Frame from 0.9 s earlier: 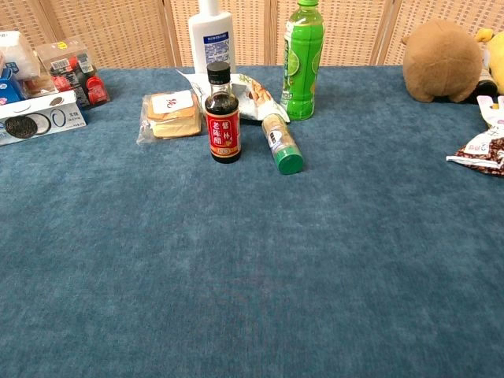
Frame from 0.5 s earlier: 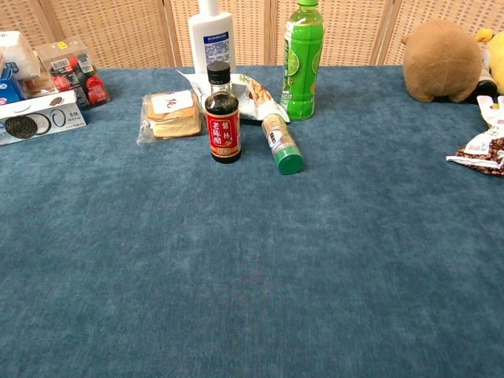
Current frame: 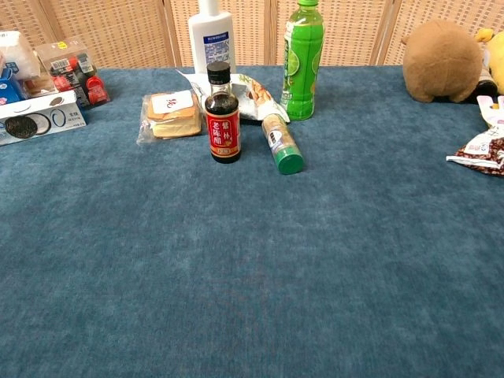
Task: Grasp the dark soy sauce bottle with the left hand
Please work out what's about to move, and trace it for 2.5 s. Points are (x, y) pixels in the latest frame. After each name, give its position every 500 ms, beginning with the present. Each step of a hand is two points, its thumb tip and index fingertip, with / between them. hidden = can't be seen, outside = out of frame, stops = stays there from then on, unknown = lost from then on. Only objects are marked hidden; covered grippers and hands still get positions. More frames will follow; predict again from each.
dark sauce bottle with red label: (224, 115) (224, 115) (224, 115) (224, 115) (222, 117) (209, 84)
left five-fingered robot hand: outside (114, 126)/(109, 42) (187, 130)/(180, 56) (228, 128)/(216, 55) (234, 128)/(217, 78) (221, 96)/(199, 49)

